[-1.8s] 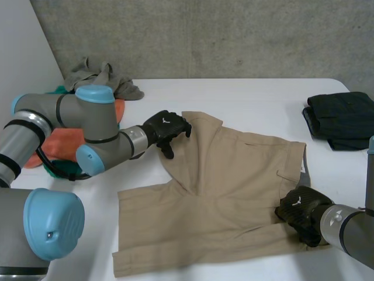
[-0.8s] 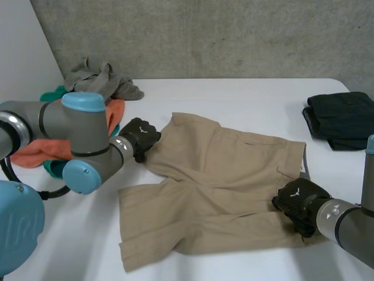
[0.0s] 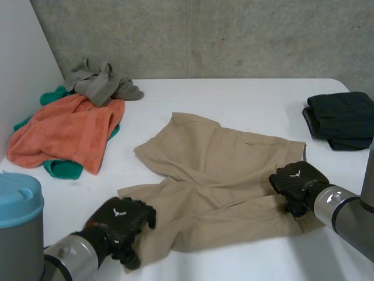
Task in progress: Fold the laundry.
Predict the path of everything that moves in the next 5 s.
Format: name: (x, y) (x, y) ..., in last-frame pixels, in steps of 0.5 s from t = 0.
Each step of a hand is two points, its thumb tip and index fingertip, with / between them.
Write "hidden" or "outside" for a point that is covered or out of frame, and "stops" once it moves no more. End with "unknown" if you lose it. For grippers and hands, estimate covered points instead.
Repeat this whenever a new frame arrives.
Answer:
khaki shorts: (213, 188) (214, 204) (222, 178) (229, 155) (230, 155) (243, 159) (247, 162) (247, 165) (250, 166) (254, 166) (236, 162)
left robot hand: (135, 266)/(152, 227) (137, 280)/(149, 273) (160, 193)/(175, 166) (179, 120)/(196, 75) (171, 153)/(191, 99) (160, 161)/(180, 102) (159, 150)/(175, 88) (160, 137)/(172, 72) (161, 136)/(172, 71) (162, 140)/(173, 76) (158, 133)/(169, 67)
right robot hand: (291, 211)/(273, 183) (311, 257)/(289, 230) (302, 189)/(285, 157) (299, 131)/(288, 91) (299, 178)/(290, 147) (328, 176)/(318, 152) (320, 166)/(310, 135) (301, 158)/(290, 117) (319, 174)/(303, 132) (348, 184)/(331, 154) (245, 165)/(233, 149)

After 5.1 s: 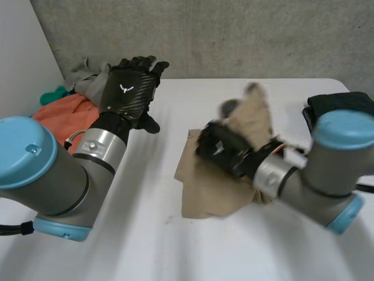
khaki shorts: (229, 161) (220, 170) (219, 172) (219, 174) (219, 172) (218, 164) (226, 144) (273, 84) (346, 104) (351, 107) (351, 107)
left robot hand: (157, 131)/(167, 64) (191, 122)/(203, 63) (189, 134)/(201, 79) (189, 144)/(203, 87) (192, 147)/(218, 70) (190, 161)/(215, 88) (189, 161)/(213, 88) (187, 158)/(211, 85) (187, 159)/(211, 85) (186, 156)/(209, 83) (173, 144)/(192, 70)
right robot hand: (212, 164)/(199, 149) (250, 137)/(237, 83) (252, 146)/(237, 96) (251, 164)/(234, 116) (237, 206)/(216, 156) (230, 192)/(215, 151) (242, 159)/(232, 124) (293, 82)/(286, 54) (371, 111)/(367, 84) outside outside

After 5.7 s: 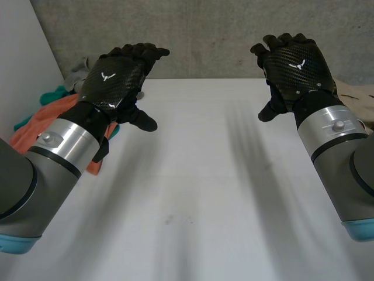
orange towel: (69, 132) (69, 132) (69, 132) (70, 131) (73, 129) (156, 145) (179, 153) (181, 157) (182, 160) (182, 160) (186, 160)
green towel: (63, 135) (63, 135) (63, 135) (64, 134) (64, 134) (112, 154) (125, 162) (127, 165) stops
grey cloth: (101, 84) (101, 84) (101, 84) (101, 84) (101, 84) (107, 88) stops
left robot hand: (155, 128)/(168, 52) (155, 126)/(168, 57) (120, 134)/(133, 76) (90, 147)/(100, 98) (77, 160)/(84, 117) (181, 168)/(207, 123) (172, 165)/(196, 123) (128, 160)/(143, 123) (103, 158)/(113, 125) (105, 158)/(115, 124) (107, 156)/(117, 123)
right robot hand: (261, 118)/(252, 50) (262, 118)/(253, 50) (261, 119)/(252, 52) (260, 128)/(249, 64) (258, 141)/(245, 82) (278, 134)/(268, 76) (259, 143)/(249, 96) (230, 158)/(216, 123) (233, 168)/(215, 136) (294, 177)/(268, 135) (225, 173)/(217, 138)

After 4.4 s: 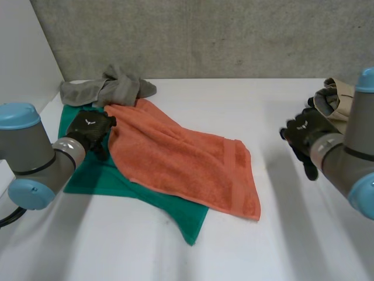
orange towel: (182, 160) (182, 160) (205, 160) (229, 161) (249, 157) (254, 135) (259, 113) (261, 108) (238, 143) (207, 172) (200, 169)
green towel: (127, 166) (127, 166) (128, 165) (128, 163) (122, 159) (88, 145) (53, 131) (40, 125) stops
left robot hand: (105, 159)/(115, 124) (108, 157)/(117, 123) (107, 152)/(116, 122) (107, 147)/(114, 121) (112, 145)/(119, 121) (141, 158)/(152, 125) (169, 170)/(184, 129) (172, 161)/(181, 126) (144, 143)/(149, 123) (132, 146)/(140, 128) (133, 139)/(140, 122)
right robot hand: (313, 178)/(282, 134) (218, 174)/(210, 138) (254, 171)/(243, 140) (290, 168)/(275, 141) (316, 157)/(301, 133) (302, 112)/(298, 90) (288, 67)/(296, 46) (286, 58)/(298, 36) (290, 111)/(287, 83) (285, 167)/(270, 130) (286, 203)/(273, 174)

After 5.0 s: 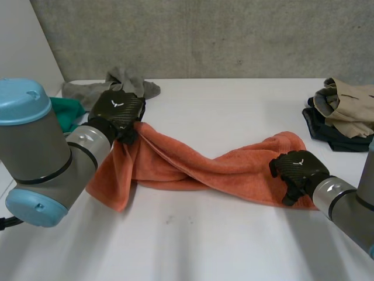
orange towel: (200, 169) (198, 167) (198, 167) (197, 166) (195, 165) (202, 165) (215, 38) (203, 151) (201, 149) (202, 151) (211, 165)
left robot hand: (133, 139)/(140, 122) (130, 138)/(136, 121) (128, 140)/(135, 122) (128, 140)/(135, 123) (128, 142)/(135, 125) (125, 142)/(133, 125) (104, 23)/(110, 3) (126, 179)/(143, 137) (93, 180)/(111, 136) (113, 174)/(120, 158) (92, 185)/(105, 165)
right robot hand: (286, 203)/(273, 174) (281, 193)/(273, 166) (281, 201)/(270, 172) (280, 203)/(269, 171) (282, 181)/(274, 159) (298, 160)/(286, 141) (326, 11)/(318, 0) (292, 176)/(276, 150) (313, 170)/(303, 151) (310, 176)/(299, 157) (320, 198)/(301, 175)

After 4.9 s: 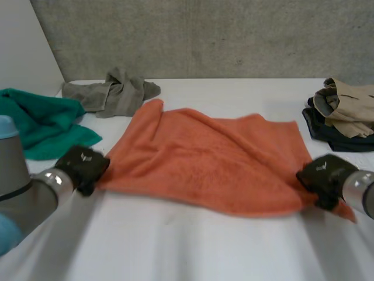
orange towel: (212, 163) (210, 172) (204, 145) (202, 133) (208, 143) (214, 154) (223, 160) (235, 162) (210, 148) (182, 166) (195, 166)
left robot hand: (91, 192)/(104, 173) (95, 158)/(110, 136) (103, 154)/(116, 130) (109, 148)/(121, 119) (113, 136)/(126, 100) (117, 125)/(131, 82) (117, 130)/(131, 82) (113, 147)/(129, 94) (76, 129)/(81, 70) (113, 139)/(126, 79) (143, 152)/(160, 94)
right robot hand: (320, 204)/(301, 181) (321, 172)/(303, 150) (307, 163)/(290, 139) (299, 152)/(284, 125) (302, 139)/(289, 104) (305, 127)/(293, 84) (331, 141)/(318, 103) (371, 173)/(356, 148) (190, 132)/(173, 110) (196, 159)/(168, 109) (257, 181)/(248, 159)

